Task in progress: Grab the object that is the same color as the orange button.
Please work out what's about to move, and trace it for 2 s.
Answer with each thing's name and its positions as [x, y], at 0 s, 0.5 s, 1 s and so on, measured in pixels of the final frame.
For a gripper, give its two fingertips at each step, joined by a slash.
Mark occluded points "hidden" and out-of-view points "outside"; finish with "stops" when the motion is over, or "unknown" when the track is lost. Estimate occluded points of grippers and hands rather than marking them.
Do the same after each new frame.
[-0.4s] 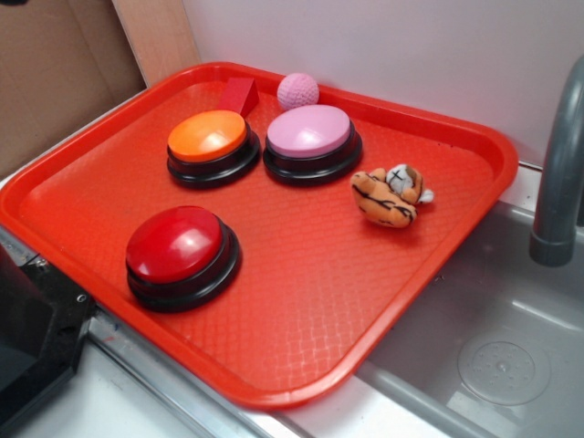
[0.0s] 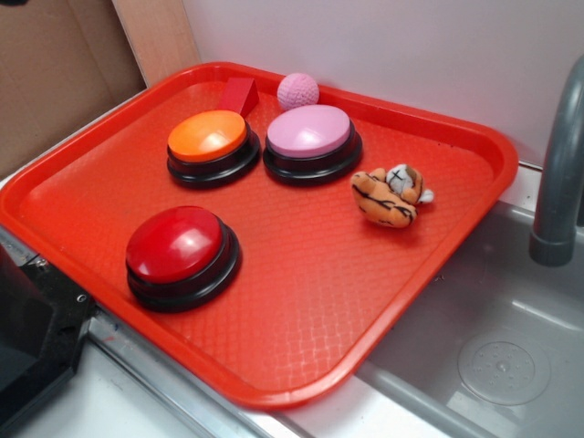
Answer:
robot's right gripper: outside/[18, 16] [87, 25]/[151, 37] [246, 110]/[320, 103] [344, 190]/[414, 195] [362, 211]/[423, 220]

